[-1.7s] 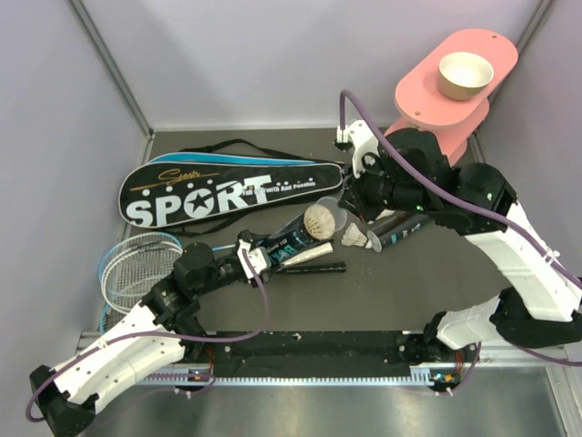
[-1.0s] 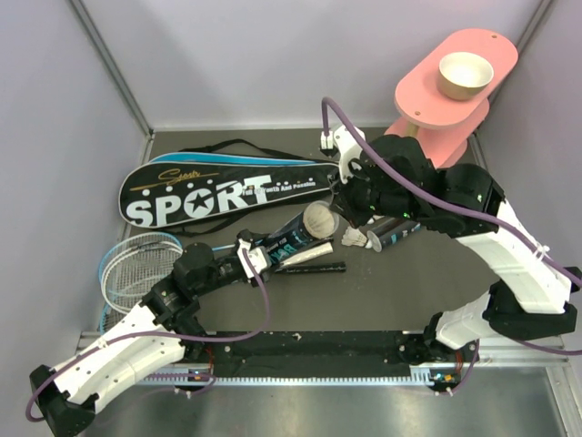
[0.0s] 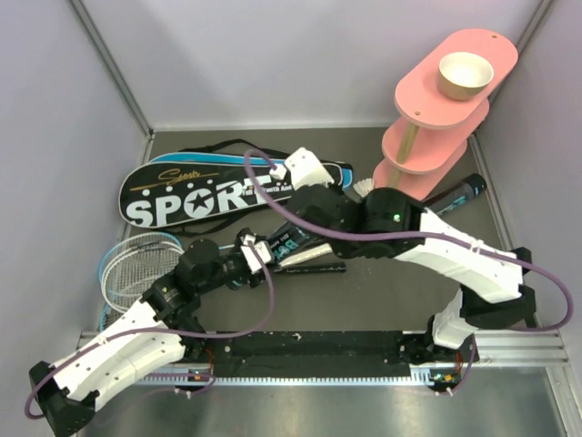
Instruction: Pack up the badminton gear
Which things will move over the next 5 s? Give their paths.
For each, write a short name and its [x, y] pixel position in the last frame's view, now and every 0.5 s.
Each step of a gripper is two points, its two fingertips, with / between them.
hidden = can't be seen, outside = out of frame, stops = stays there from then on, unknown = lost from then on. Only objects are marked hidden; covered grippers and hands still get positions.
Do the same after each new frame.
black shuttlecock tube with teal lettering: [276, 249] [260, 266] [269, 259] [274, 250] [271, 239] [269, 232] [271, 233] [275, 235] [276, 241] stops
clear plastic tube lid: hidden hidden hidden [310, 227] [314, 210] [318, 195] [323, 189] [327, 198] [323, 199] [324, 206] [323, 207]
robot's left gripper: [269, 240]/[280, 264] [262, 253]/[273, 276] [264, 258]/[273, 282] [267, 239]/[280, 263] [258, 228]/[273, 249] [256, 228]/[272, 249] [256, 228]/[272, 249] [258, 230]/[272, 252] [265, 232]/[278, 256] stops
robot's right gripper: [326, 204]/[326, 204] [324, 216]/[324, 216] [310, 227]/[310, 227] [297, 222]/[309, 212] [314, 206]/[341, 198] [319, 200]/[337, 197] [318, 193]/[328, 192] [335, 192]/[335, 192] [335, 187]/[335, 187] [328, 196]/[328, 196] [332, 197]/[332, 197]

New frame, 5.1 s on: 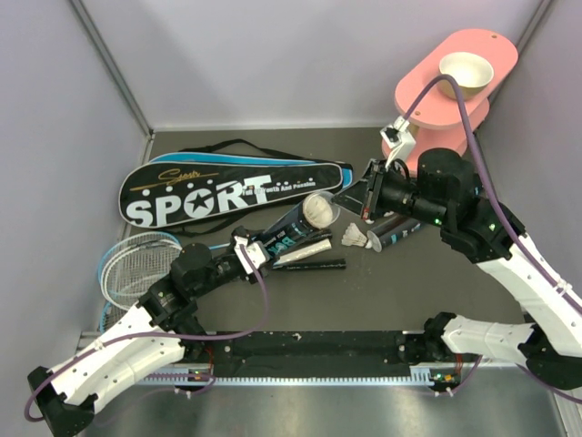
robot's right gripper: [332, 197]/[332, 197] [332, 196]/[332, 196] [326, 203]/[326, 203] [325, 206]/[329, 205] [328, 208]/[336, 206] [316, 210]/[323, 207] [321, 207]/[339, 202] [331, 207]/[338, 206] [344, 206]/[344, 206] [338, 198]/[338, 198] [332, 195]/[332, 195]

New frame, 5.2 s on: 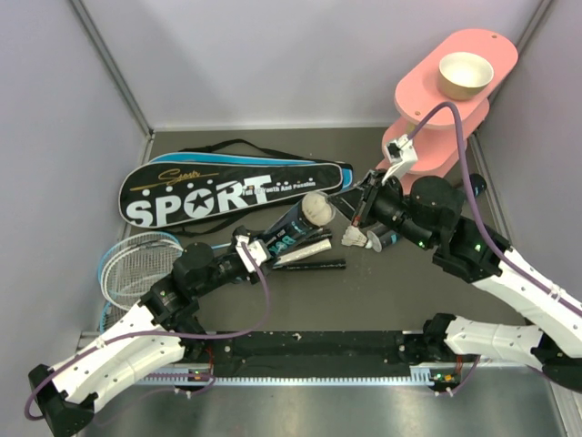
black shuttlecock tube with teal lettering: [277, 241] [277, 242] [277, 242] [277, 242] [277, 245] [278, 246] [279, 246] [278, 248] [277, 251] [279, 249] [291, 231]
clear plastic tube lid: [319, 208] [317, 210] [317, 210] [317, 209] [319, 213] [321, 213] [323, 211] [323, 214] [320, 215] [319, 210] [323, 178]
robot's left gripper: [267, 234]/[280, 258] [266, 235]/[279, 258] [266, 236]/[278, 259] [266, 234]/[279, 258] [264, 239]/[277, 263] [265, 241]/[277, 264] [266, 240]/[279, 263] [267, 241]/[280, 265] [265, 247]/[277, 270] [269, 249]/[281, 272] [284, 232]/[297, 254]
robot's right gripper: [328, 196]/[328, 196] [323, 200]/[326, 199] [321, 204]/[330, 201] [328, 207]/[340, 203] [321, 216]/[331, 212] [324, 215]/[334, 213] [332, 211]/[340, 210] [335, 208]/[343, 207] [323, 217]/[328, 217] [319, 215]/[325, 216] [348, 211]/[372, 197]

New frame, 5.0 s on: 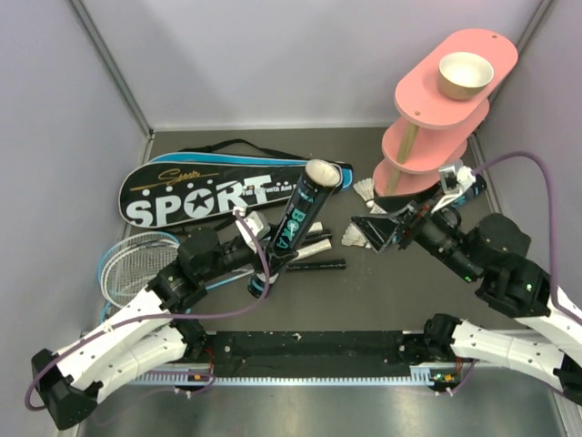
black shuttlecock tube with teal lettering: [292, 229] [300, 230] [315, 231] [385, 256] [436, 275] [450, 277] stops
black shuttlecock tube: [426, 213] [426, 213] [426, 213] [426, 213] [426, 213] [426, 213] [426, 213] [426, 213] [429, 214] [384, 231] [329, 245]
clear plastic tube lid: [323, 173] [322, 159] [340, 154] hidden hidden hidden hidden hidden hidden hidden [518, 251]
clear plastic tube lid: [480, 182] [480, 182] [480, 182] [480, 182] [480, 182] hidden hidden hidden [483, 144] [402, 154] [310, 162]
robot's left gripper: [285, 231]/[298, 252] [299, 235]/[311, 251] [303, 236]/[315, 250] [261, 203]/[284, 226] [264, 208]/[287, 229] [267, 208]/[290, 229] [266, 209]/[289, 230] [266, 212]/[289, 233] [264, 211]/[287, 232] [282, 208]/[304, 224] [296, 199]/[312, 207]
robot's right gripper: [350, 213]/[374, 198] [298, 225]/[322, 211] [300, 214]/[318, 211] [398, 236]/[416, 245] [461, 261]/[473, 278] [469, 232]/[490, 258] [433, 195]/[452, 218] [434, 198]/[445, 216] [456, 190]/[466, 206] [371, 225]/[385, 226] [319, 230]/[330, 222]

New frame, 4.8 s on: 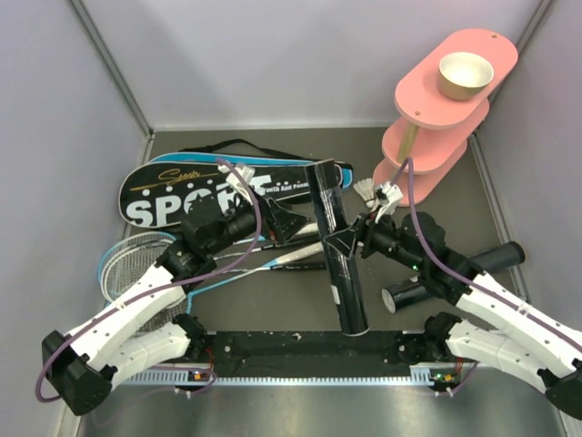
black shuttlecock tube: [337, 248] [315, 241] [285, 235] [295, 247] [303, 245] [319, 248] [325, 249] [325, 249] [327, 244] [331, 239] [336, 235]
clear plastic tube lid: [319, 164] [297, 159] [291, 176] [287, 183] [283, 183] [284, 200] [287, 208] [285, 208] [282, 198] [273, 190] [264, 183]
robot's left gripper: [293, 207]/[311, 217] [305, 194]/[319, 200] [289, 198]/[302, 216] [298, 209]/[306, 224] [288, 205]/[302, 224] [258, 195]/[268, 214] [289, 211]/[293, 222] [290, 215]/[293, 222] [297, 226]/[297, 226] [292, 219]/[292, 219] [270, 188]/[270, 188]
robot's right gripper: [327, 235]/[340, 229] [307, 235]/[318, 225] [313, 225]/[340, 211] [297, 253]/[314, 228] [287, 241]/[299, 224] [306, 254]/[316, 233] [308, 255]/[317, 233] [308, 255]/[317, 233] [302, 252]/[319, 221] [297, 241]/[308, 218] [313, 225]/[330, 208]

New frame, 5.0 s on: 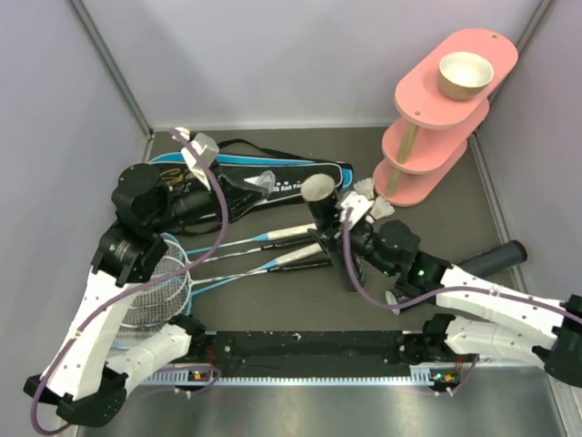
black shuttlecock tube: [335, 235] [365, 231] [361, 236] [346, 235] [325, 229] [318, 233] [311, 234] [304, 234] [278, 233] [259, 242] [260, 255]
clear plastic tube lid: [264, 183] hidden hidden [333, 215] hidden hidden [333, 215] stops
robot's left gripper: [270, 190]/[270, 190] [317, 200]/[317, 200] [323, 199]/[343, 206] [306, 204]/[320, 227] [313, 219]/[329, 244] [324, 217]/[335, 234] [313, 224]/[325, 243] [314, 218]/[329, 237] [277, 209]/[296, 224] [263, 225]/[280, 247] [272, 239]/[283, 265]
robot's right gripper: [311, 226]/[328, 209] [342, 218]/[361, 203] [345, 221]/[364, 206] [326, 210]/[346, 206] [315, 195]/[333, 199] [311, 197]/[330, 202] [315, 182]/[336, 183] [312, 191]/[329, 192] [352, 197]/[384, 199] [339, 223]/[369, 226] [342, 230]/[362, 231]

